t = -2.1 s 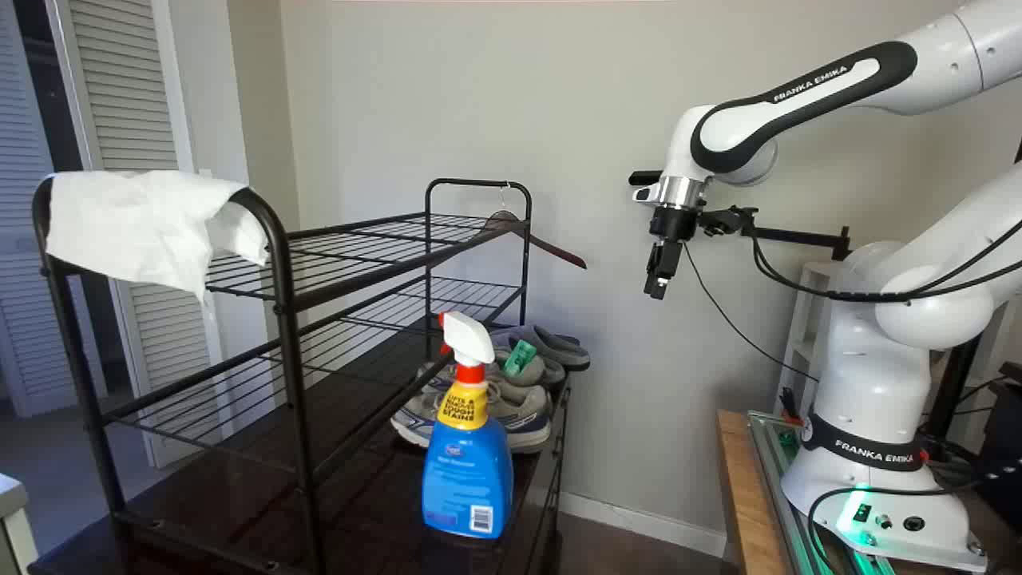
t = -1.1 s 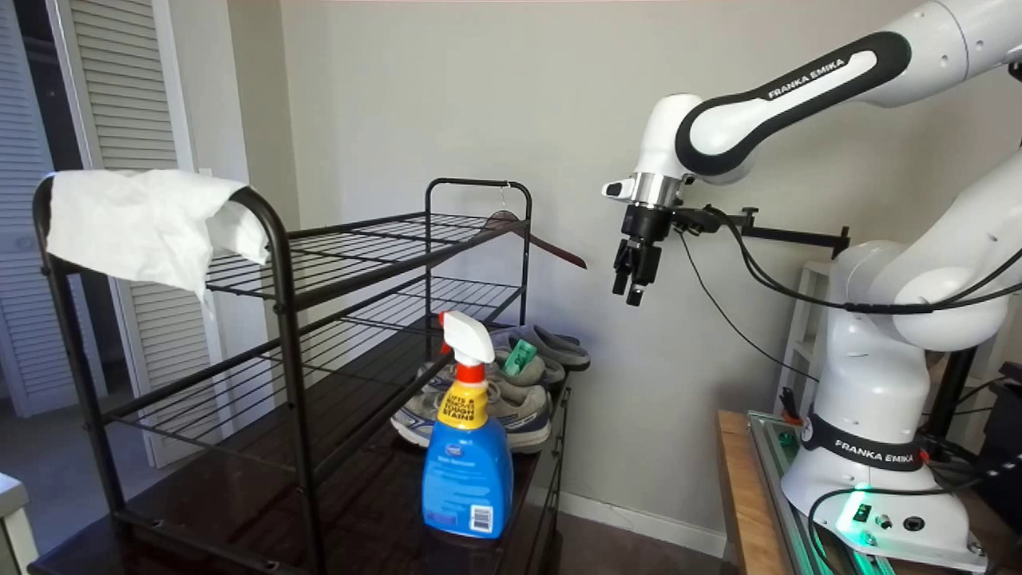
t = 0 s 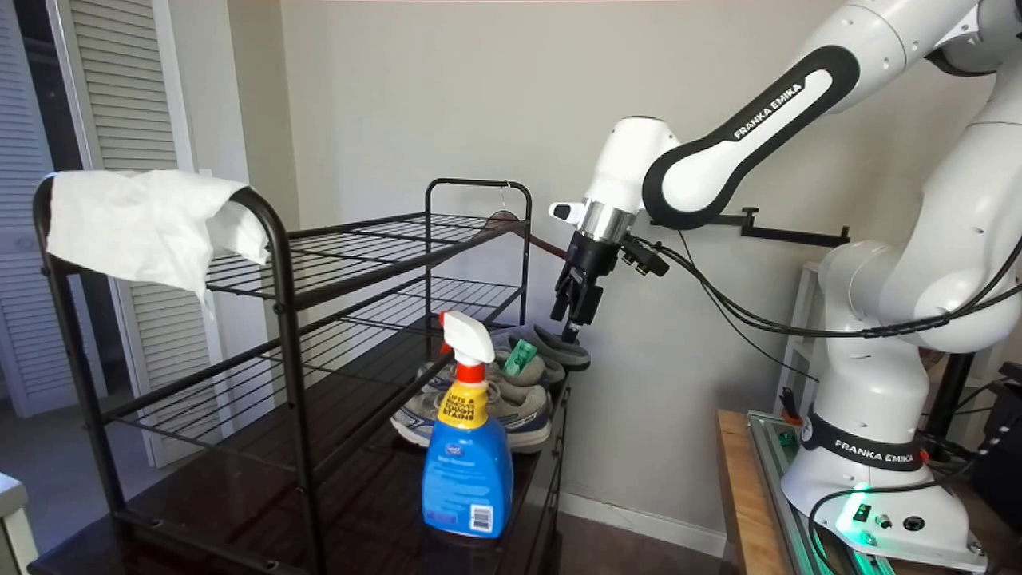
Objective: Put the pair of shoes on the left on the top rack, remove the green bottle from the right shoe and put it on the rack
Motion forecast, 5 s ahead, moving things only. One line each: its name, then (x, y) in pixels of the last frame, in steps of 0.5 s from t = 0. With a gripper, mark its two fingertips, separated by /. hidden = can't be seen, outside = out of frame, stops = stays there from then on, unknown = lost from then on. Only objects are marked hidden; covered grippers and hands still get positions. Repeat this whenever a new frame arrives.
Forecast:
grey and blue sneaker: (474, 420) (474, 420) (474, 420) (474, 420) (474, 420) (476, 418) (502, 410) (548, 398) (592, 363) (618, 319) (609, 281)
grey and blue sneaker: (487, 390) (487, 390) (487, 390) (487, 390) (487, 391) (487, 390) (503, 384) (532, 374) (567, 343) (591, 302) (588, 266)
small green bottle: (517, 359) (517, 359) (517, 359) (517, 359) (518, 360) (520, 360) (537, 353) (567, 341) (605, 307) (633, 267) (635, 232)
gripper: (555, 320)/(565, 341) (524, 344)/(533, 369) (513, 364)/(518, 390) (504, 379)/(509, 406) (501, 386)/(505, 411) (498, 394)/(500, 405) (511, 401)/(513, 407) (552, 385)/(555, 390) (600, 346)/(605, 351) (635, 294)/(640, 298) (627, 247)/(632, 251)

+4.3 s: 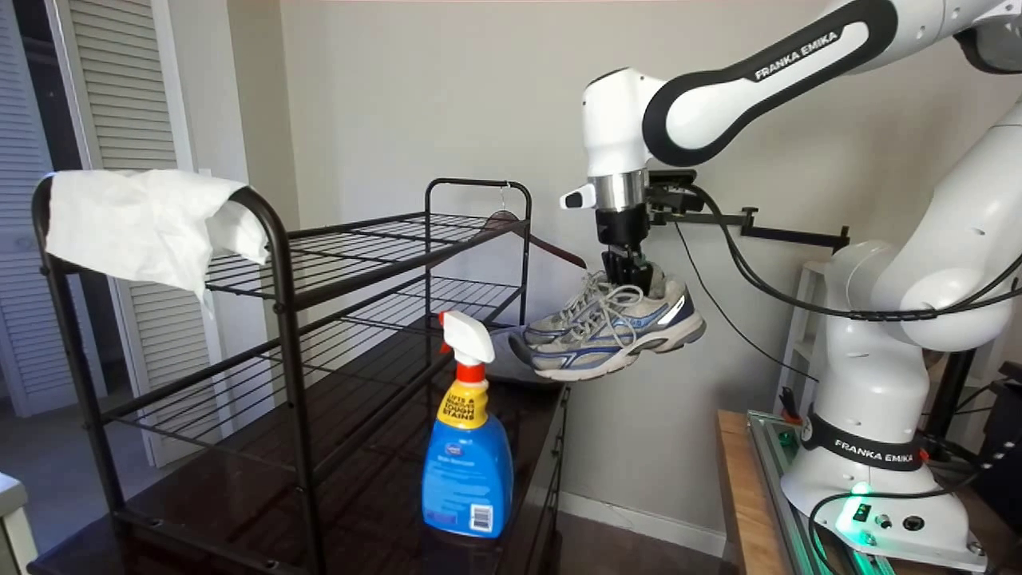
grey and blue sneaker: (621, 332) (612, 294) (602, 255) (595, 237) (573, 222) (523, 189) (459, 161) (423, 144) (402, 154) (384, 176) (372, 191)
grey and blue sneaker: (592, 315) (589, 278) (586, 242) (582, 224) (564, 212) (521, 182) (465, 156) (435, 139) (417, 149) (401, 171) (391, 185)
small green bottle: (632, 278) (634, 244) (636, 210) (636, 194) (616, 180) (575, 149) (519, 123) (483, 108) (462, 120) (443, 144) (431, 156)
gripper: (626, 311)/(631, 316) (635, 262)/(640, 266) (609, 220)/(614, 224) (610, 229)/(615, 233) (593, 220)/(596, 223) (549, 184)/(551, 186) (483, 157)/(481, 158) (451, 142)/(446, 142) (444, 157)/(439, 158) (415, 175)/(408, 176) (409, 185)/(402, 187)

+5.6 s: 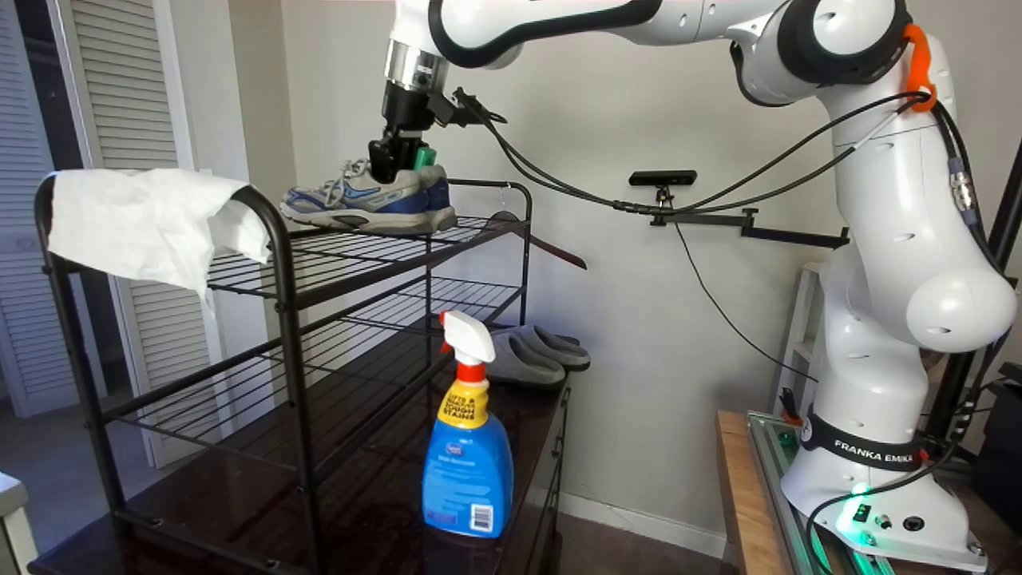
gripper: (395, 198)/(387, 200) (391, 203)/(384, 205) (400, 185)/(378, 190) (406, 145)/(371, 149) (441, 119)/(408, 125) (459, 148)/(430, 158) (454, 167)/(429, 172) (449, 168)/(425, 170) (445, 175)/(423, 177) (434, 177)/(425, 178) (430, 177)/(427, 177)

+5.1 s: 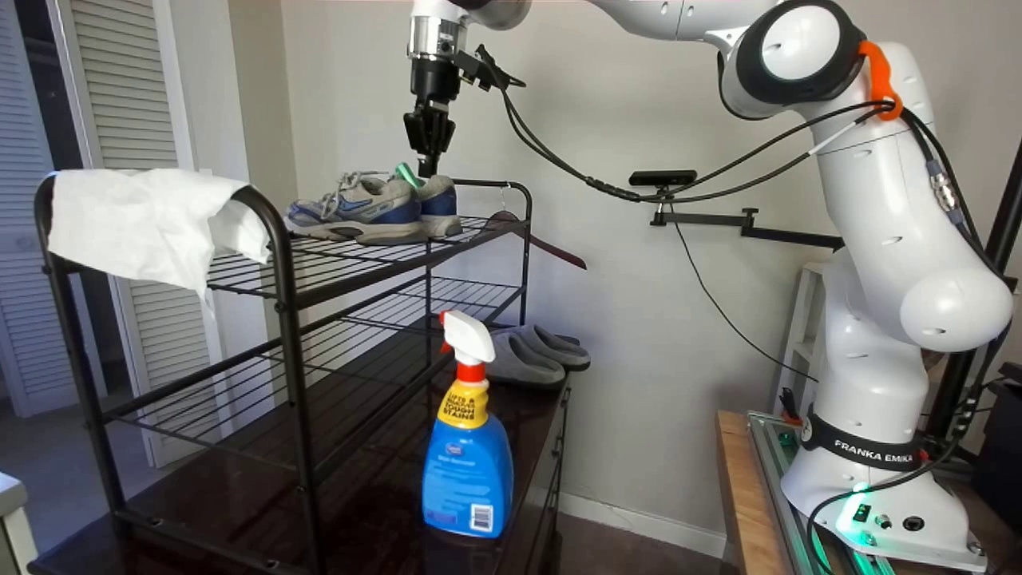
small green bottle: (414, 182) (414, 184) (415, 182) (417, 181) (414, 169) (411, 137) (428, 129) (445, 123) (454, 143) (461, 160) (470, 183)
gripper: (431, 176)/(426, 177) (425, 169)/(406, 170) (418, 176)/(395, 178) (411, 174)/(401, 174) (407, 162)/(398, 162) (400, 114)/(390, 111) (399, 83)/(389, 82) (442, 107)/(433, 112) (447, 122)/(438, 126) (452, 146)/(444, 151) (464, 175)/(456, 182)

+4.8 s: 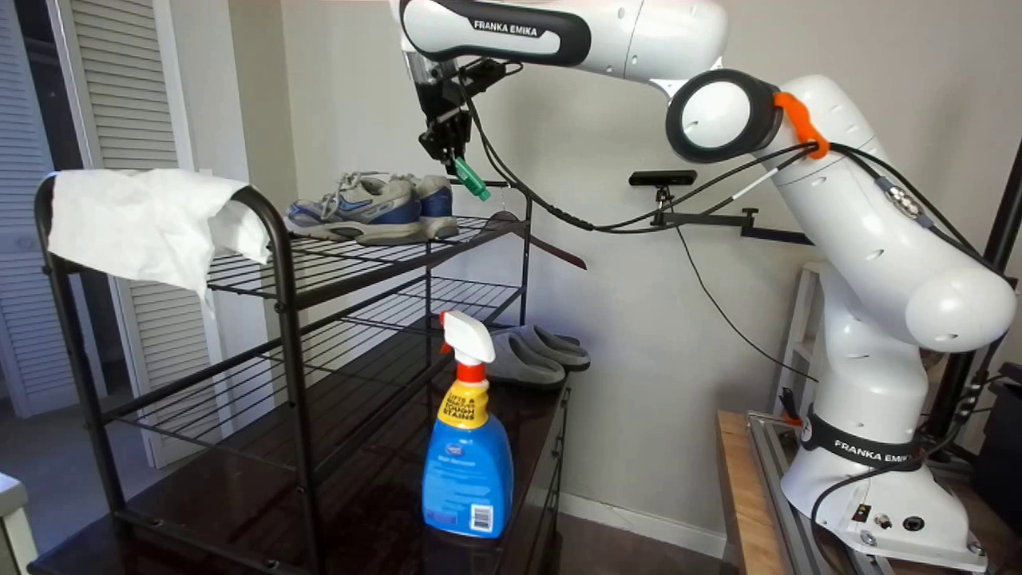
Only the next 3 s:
small green bottle: (470, 177) (469, 190) (465, 200) (462, 211) (457, 220) stops
gripper: (462, 166)/(454, 172) (463, 177)/(455, 184) (460, 190)/(452, 196) (459, 199)/(449, 205) (453, 203)/(443, 209) (454, 198)/(431, 214) (449, 172)/(416, 189)

